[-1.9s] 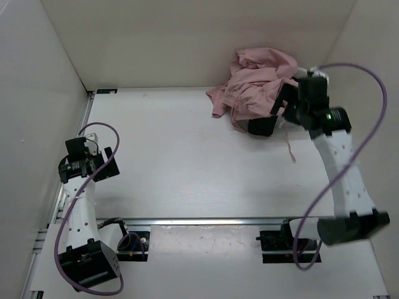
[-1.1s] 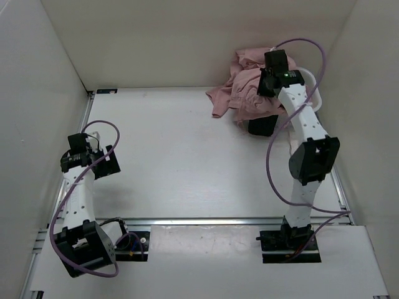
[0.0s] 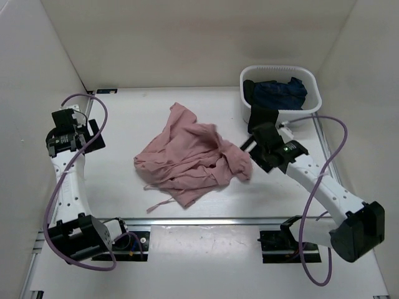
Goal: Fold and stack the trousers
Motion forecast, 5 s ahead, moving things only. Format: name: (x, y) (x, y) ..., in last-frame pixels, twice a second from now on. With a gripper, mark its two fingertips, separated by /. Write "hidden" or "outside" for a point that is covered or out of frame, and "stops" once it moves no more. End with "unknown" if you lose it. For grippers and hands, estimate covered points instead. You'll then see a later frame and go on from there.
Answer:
pink trousers: (190, 158) (194, 156) (196, 156) (163, 155) (183, 158) (194, 160) (196, 158) (194, 153) (192, 167) (194, 173) (187, 159)
robot's left gripper: (77, 152)/(99, 144) (129, 170)/(149, 174) (151, 177)/(152, 177) (110, 127)/(110, 127) (139, 104)/(153, 106) (111, 144)/(131, 145) (130, 169)/(142, 168) (94, 149)/(94, 149) (89, 184)/(109, 181) (66, 199)/(86, 188) (93, 198)/(93, 198)
robot's right gripper: (243, 148)/(258, 162) (246, 167)/(266, 176) (245, 147)/(263, 155) (232, 150)/(232, 150) (252, 157)/(252, 157) (267, 168)/(267, 168) (267, 169)/(267, 169) (289, 175)/(289, 175) (292, 177)/(292, 177) (302, 178)/(302, 178) (295, 173)/(295, 173)

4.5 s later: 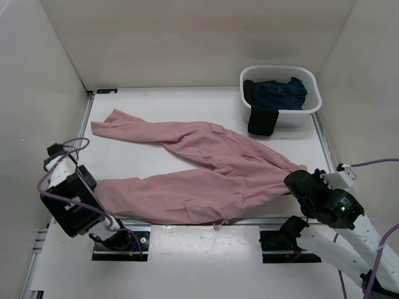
pink trousers: (195, 173) (187, 159) (186, 152) (185, 152) (185, 151) (188, 142) (190, 153) (190, 171) stops
robot's left gripper: (71, 205)/(90, 193) (87, 190)/(87, 190) (84, 149)/(94, 147) (70, 155)/(87, 147) (82, 166)/(98, 156) (90, 157)/(90, 157) (71, 177)/(71, 177) (62, 195)/(78, 185) (78, 195)/(92, 187) (84, 125)/(102, 120) (99, 128)/(109, 125)
robot's right gripper: (302, 178)/(302, 178) (295, 170)/(295, 170) (272, 148)/(272, 148) (275, 151)/(275, 151) (275, 156)/(275, 156) (280, 125)/(280, 125) (288, 177)/(290, 179) (294, 180)/(305, 195) (288, 195)/(294, 204) (292, 138)/(302, 149) (284, 148)/(288, 153)

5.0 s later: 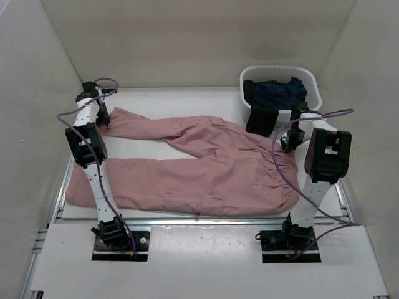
pink trousers: (190, 171) (189, 172) (187, 176) (189, 168) (190, 175) (190, 180) (187, 180) (181, 180) (184, 178) (188, 186) (188, 186)
robot's left gripper: (101, 127)/(107, 126) (93, 129)/(93, 129) (65, 143)/(65, 143) (69, 107)/(69, 107) (81, 188)/(81, 188) (84, 196)/(84, 196) (69, 189)/(69, 189) (55, 153)/(55, 153) (54, 145)/(54, 145) (70, 211)/(77, 205) (63, 211)/(74, 202)
robot's right gripper: (284, 149)/(287, 152) (298, 139)/(298, 139) (302, 158)/(302, 158) (302, 136)/(302, 136) (298, 175)/(305, 189) (283, 167)/(292, 182) (286, 185)/(286, 185) (303, 151)/(303, 151) (306, 153)/(306, 153) (296, 188)/(304, 207) (290, 189)/(294, 199)

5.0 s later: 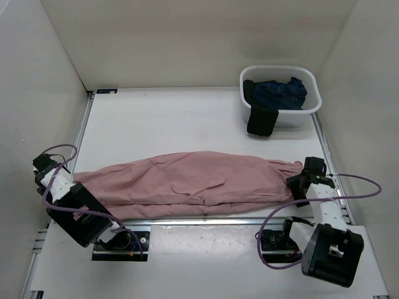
pink trousers: (188, 186) (186, 181) (158, 185) (156, 184) (156, 185) (159, 190) (159, 190) (156, 189) (204, 167) (217, 162) (219, 159)
robot's left gripper: (61, 210)/(73, 201) (74, 212)/(86, 206) (76, 210)/(88, 205) (77, 209)/(89, 204) (77, 209)/(90, 203) (78, 208)/(90, 202) (81, 206)/(94, 200) (81, 208)/(96, 201) (77, 176)/(96, 167) (83, 185)/(101, 175) (85, 189)/(104, 179)
robot's right gripper: (290, 187)/(295, 201) (304, 175)/(304, 175) (197, 151)/(197, 151) (141, 176)/(154, 167) (189, 165)/(190, 165) (223, 193)/(228, 191) (227, 182)/(247, 186) (210, 193)/(216, 195) (254, 153)/(255, 153) (211, 160)/(211, 160) (186, 155)/(204, 151)

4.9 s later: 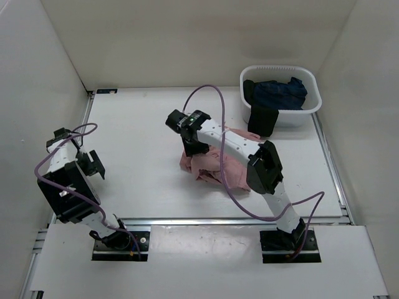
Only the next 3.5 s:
pink trousers: (219, 159) (217, 159) (214, 159) (214, 159) (210, 160) (200, 161) (193, 161) (193, 161)
robot's left gripper: (85, 188)/(103, 178) (85, 190)/(104, 180) (86, 192)/(105, 182) (85, 192)/(105, 182) (87, 197)/(106, 187) (86, 197)/(106, 188) (85, 197)/(104, 187) (84, 194)/(103, 184)
robot's right gripper: (194, 156)/(204, 153) (192, 155)/(192, 155) (189, 173)/(191, 173) (256, 152)/(256, 152) (253, 160)/(253, 160) (233, 154)/(233, 154) (250, 142)/(269, 153) (290, 153)/(313, 165)

